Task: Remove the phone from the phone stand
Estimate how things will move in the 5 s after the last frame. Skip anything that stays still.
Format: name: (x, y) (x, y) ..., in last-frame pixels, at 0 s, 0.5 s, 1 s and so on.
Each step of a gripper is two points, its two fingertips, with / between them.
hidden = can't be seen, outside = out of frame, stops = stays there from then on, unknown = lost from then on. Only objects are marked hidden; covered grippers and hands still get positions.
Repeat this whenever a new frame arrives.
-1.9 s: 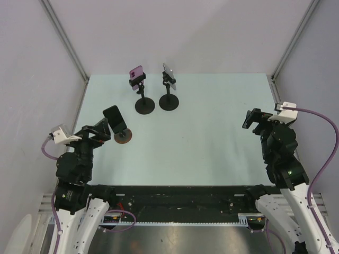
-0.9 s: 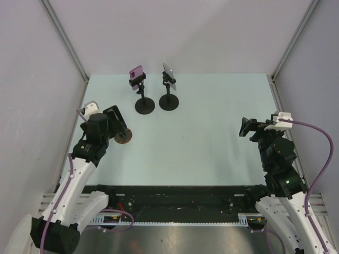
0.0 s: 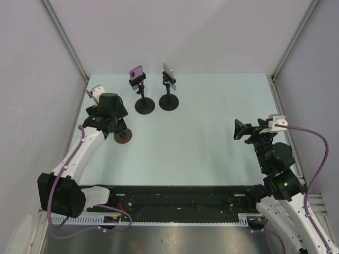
black phone: (115, 119) (115, 119) (115, 119) (115, 117) (114, 112) (130, 118) (153, 127) (164, 130) (172, 132) (189, 126) (204, 119)
robot's left gripper: (103, 120)/(120, 110) (104, 117)/(121, 108) (102, 119)/(118, 110) (106, 118)/(119, 111) (103, 114)/(116, 107) (119, 113)/(132, 107) (148, 122)/(160, 117) (159, 128)/(171, 123) (156, 123)/(171, 120) (124, 116)/(143, 117) (111, 124)/(131, 124)
robot's right gripper: (236, 119)/(257, 118) (233, 120)/(255, 119) (233, 120)/(255, 119) (234, 120)/(255, 119) (231, 121)/(252, 118) (204, 127)/(219, 119) (176, 139)/(184, 129) (167, 143)/(169, 140) (175, 142)/(175, 142) (212, 128)/(212, 128) (215, 123)/(216, 124)

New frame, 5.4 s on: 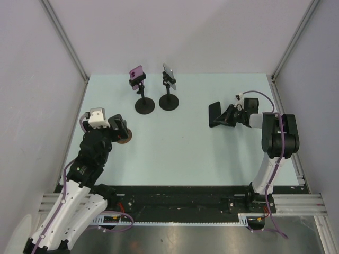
phone stand with round wooden base: (121, 130) (121, 130) (121, 130) (121, 130) (121, 130) (121, 130) (121, 130) (121, 130) (109, 124) (98, 118) (99, 119)
robot's left gripper: (105, 123)/(125, 121) (106, 123)/(126, 120) (107, 123)/(126, 120) (106, 123)/(126, 120) (111, 127)/(129, 123) (110, 129)/(127, 121) (106, 129)/(122, 121) (110, 125)/(122, 118) (98, 114)/(111, 111) (90, 109)/(103, 109) (90, 110)/(105, 110)
robot's right gripper: (215, 121)/(216, 121) (217, 117)/(223, 122) (220, 117)/(230, 123) (215, 118)/(226, 123) (223, 111)/(239, 115) (211, 118)/(229, 118) (213, 117)/(231, 116) (213, 119)/(231, 117) (212, 120)/(230, 116) (207, 123)/(224, 117) (205, 124)/(222, 118)

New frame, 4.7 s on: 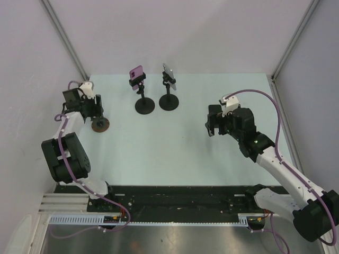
purple phone: (137, 77) (137, 77) (137, 77) (137, 77) (137, 77) (134, 92) (140, 109) (154, 125) (156, 127) stops
black clamp phone stand: (143, 96) (143, 96) (143, 96) (143, 96) (143, 96) (144, 110) (152, 126) (164, 142) (166, 144) stops
robot's left gripper: (90, 110)/(103, 110) (87, 107)/(104, 108) (100, 85)/(118, 89) (125, 66)/(141, 72) (135, 68)/(141, 70) (135, 79)/(136, 79) (142, 103)/(142, 103) (155, 115)/(157, 115) (149, 111)/(168, 110) (117, 106)/(137, 103) (111, 121)/(131, 120)
robot's right gripper: (206, 124)/(224, 117) (204, 125)/(221, 118) (202, 126)/(218, 119) (200, 127)/(217, 119) (200, 128)/(217, 119) (200, 128)/(216, 119) (194, 131)/(209, 121) (185, 136)/(200, 125) (178, 139)/(193, 128) (162, 127)/(180, 119) (146, 124)/(164, 118)

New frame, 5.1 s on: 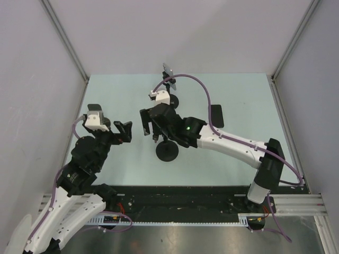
purple phone: (156, 128) (160, 129) (169, 131) (176, 133) (176, 132) (178, 134) stops
black clamp phone stand: (166, 144) (170, 142) (178, 141) (182, 141) stops
robot's left gripper: (111, 122)/(131, 121) (116, 121)/(136, 123) (140, 122)/(156, 130) (157, 129)/(166, 135) (166, 131)/(168, 133) (167, 132)/(167, 132) (156, 124)/(157, 125) (157, 127)/(167, 138) (161, 126)/(171, 136) (166, 126)/(173, 132) (164, 128)/(171, 134)
robot's right gripper: (145, 124)/(162, 119) (156, 126)/(158, 125) (170, 127)/(171, 126) (175, 130)/(176, 128) (175, 130)/(176, 129) (177, 130)/(178, 129) (179, 135)/(179, 133) stops

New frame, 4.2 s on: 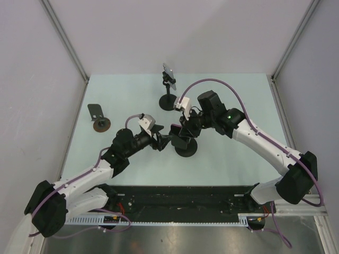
purple phone: (180, 137) (180, 136) (180, 135) (180, 135) (180, 135) (181, 134) (182, 133) (185, 150) (184, 155) (180, 145) (176, 146)
robot's left gripper: (164, 127)/(173, 136) (166, 127)/(172, 132) (164, 128)/(171, 134) (170, 131)/(170, 131) (169, 131)/(169, 131) (170, 131)/(170, 131) (172, 130)/(172, 130) (156, 125)/(156, 125) (149, 116)/(160, 121) (161, 115)/(169, 133) (174, 129)/(176, 143)
robot's right gripper: (179, 134)/(180, 133) (179, 133)/(180, 132) (179, 133)/(179, 132) (179, 133)/(180, 131) (180, 133)/(180, 132) (182, 133)/(182, 132) (183, 133)/(183, 131) (187, 155)/(187, 154) (186, 153)/(186, 151) (182, 140)/(183, 138) (178, 144)/(178, 142)

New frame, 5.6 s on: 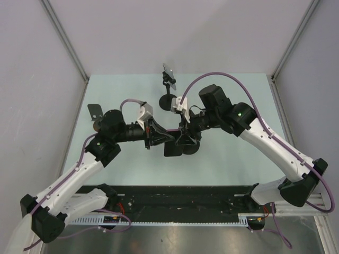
purple phone: (174, 143) (155, 115) (154, 110) (153, 107) (153, 107) (199, 97) (233, 95) (233, 112) (233, 114) stops
robot's left gripper: (174, 136)/(174, 136) (150, 108)/(150, 108) (146, 103)/(146, 103) (148, 104)/(148, 104) (148, 104)/(149, 104) (123, 100)/(137, 101) (121, 112)/(141, 114) stops
robot's right gripper: (175, 144)/(176, 136) (173, 130)/(183, 110) (154, 124)/(169, 106) (149, 123)/(165, 106) (152, 122)/(164, 108) (179, 107)/(193, 98) (231, 101)/(246, 101) (227, 119)/(240, 118) stops

